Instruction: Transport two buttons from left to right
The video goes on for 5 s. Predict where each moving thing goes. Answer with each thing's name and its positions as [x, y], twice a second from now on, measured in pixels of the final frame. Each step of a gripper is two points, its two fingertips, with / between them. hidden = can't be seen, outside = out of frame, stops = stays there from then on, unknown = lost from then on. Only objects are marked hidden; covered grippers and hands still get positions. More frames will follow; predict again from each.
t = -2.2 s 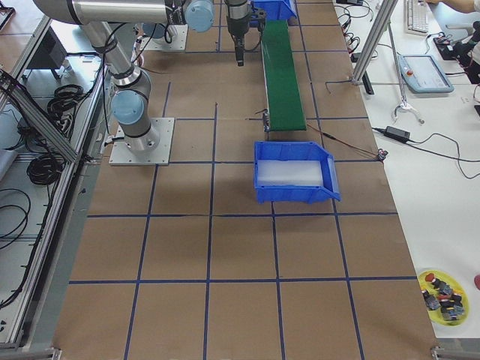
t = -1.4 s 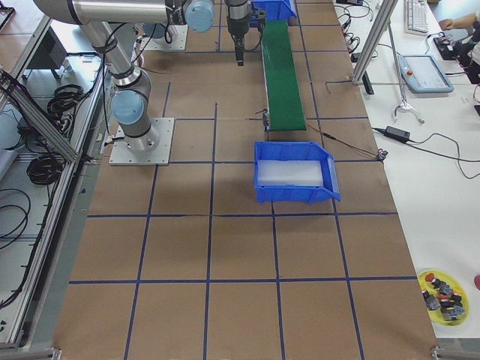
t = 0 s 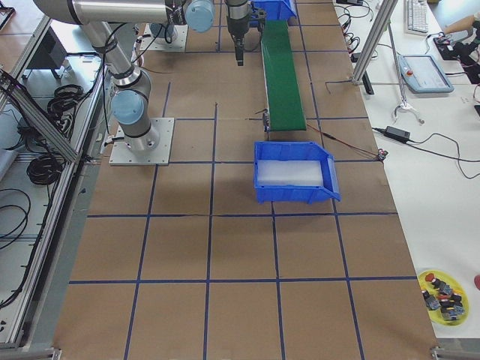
robot's left gripper: outside outside outside outside outside outside/[251, 6] [250, 5]/[250, 12] [250, 8]/[250, 15] [251, 10]/[251, 14] [254, 2]/[254, 5] outside

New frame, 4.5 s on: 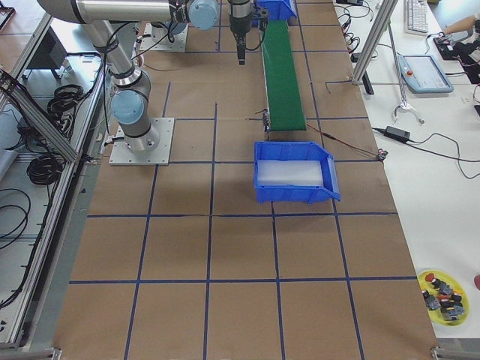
yellow-capped push button: hidden hidden hidden hidden [277, 7] [277, 12] [277, 21] [277, 31] [278, 33] [278, 35] [278, 38]
robot's left gripper: [254, 2]/[254, 6] outside outside outside [271, 4]/[271, 8] [275, 23]/[275, 26] [273, 28]/[274, 32] [276, 17]/[278, 26] [275, 1]/[277, 9] outside outside

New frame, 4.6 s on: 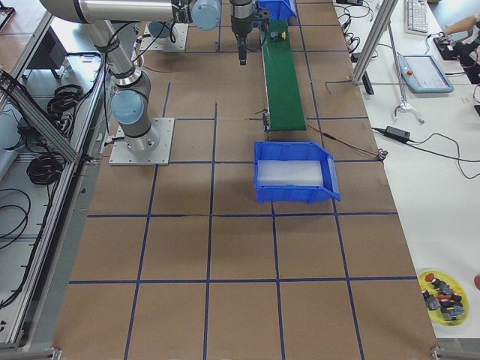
yellow-capped push button: [278, 36] [279, 39] [279, 42] [279, 45] [280, 48] [280, 51] [281, 53] [281, 56] [282, 59] [282, 62] [282, 64]
robot's left gripper: outside outside outside outside outside/[276, 5] [272, 6]/[273, 13] [271, 9]/[273, 15] [273, 10]/[273, 13] [274, 3]/[274, 5] outside outside

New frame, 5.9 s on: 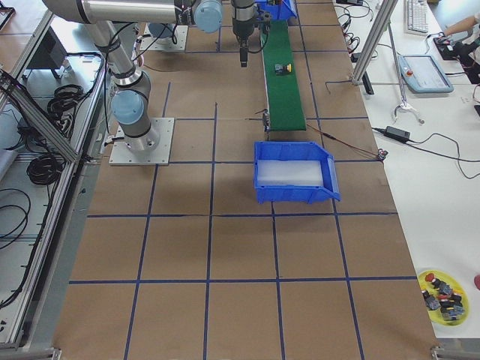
yellow-capped push button: [283, 69] [284, 72] [284, 75] [284, 77] [285, 80] [285, 84] [286, 87] [287, 91] [288, 94] [290, 95] [292, 96]
red-capped push button: [274, 2] [275, 14] [276, 23] [276, 25] [276, 28] hidden hidden hidden hidden hidden hidden
robot's left gripper: [275, 7]/[276, 10] [275, 18]/[276, 21] [275, 25]/[276, 28] [279, 15]/[280, 23] outside/[276, 1] outside outside stops
robot's right gripper: [244, 52]/[244, 67] [244, 52]/[244, 67] [244, 52]/[244, 67] [244, 53]/[244, 68] [248, 56]/[247, 71] [268, 60]/[268, 75] [281, 67]/[282, 82] [284, 74]/[285, 89] [285, 83]/[285, 97] [286, 91]/[287, 102] [288, 98]/[289, 104]

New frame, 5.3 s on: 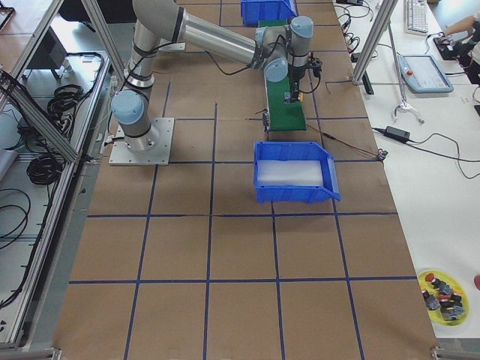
yellow-capped push button: [293, 97] [297, 124] [294, 143] [286, 157] [279, 170] [277, 172] stops
red-capped push button: hidden hidden hidden hidden [279, 57] [280, 60] [281, 63] [281, 66] [281, 69] [282, 72] [282, 75]
robot's right gripper: [294, 97]/[295, 103] [299, 113]/[300, 121] [294, 148]/[296, 157] [283, 163]/[285, 171] [276, 168]/[278, 176] [273, 171]/[275, 180] [278, 161]/[282, 179] [287, 140]/[292, 159] [288, 107]/[291, 124] [284, 75]/[285, 90] [273, 60]/[274, 74]

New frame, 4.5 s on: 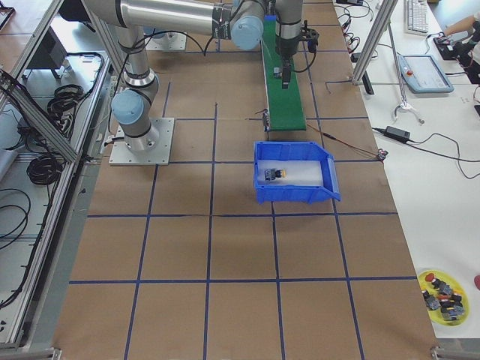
red-capped push button: [282, 72] [282, 75] [283, 78] [283, 81] [284, 85] [284, 88] [285, 92] [285, 95] [286, 98] [286, 100] [290, 98]
robot's right gripper: [285, 76]/[286, 92] [273, 60]/[274, 74] [276, 64]/[278, 78] [280, 72]/[281, 86] [280, 75]/[279, 90] [285, 81]/[284, 96] [286, 83]/[286, 98] [288, 86]/[287, 101] [286, 92]/[286, 107] [283, 100]/[282, 107] [287, 99]/[287, 105]

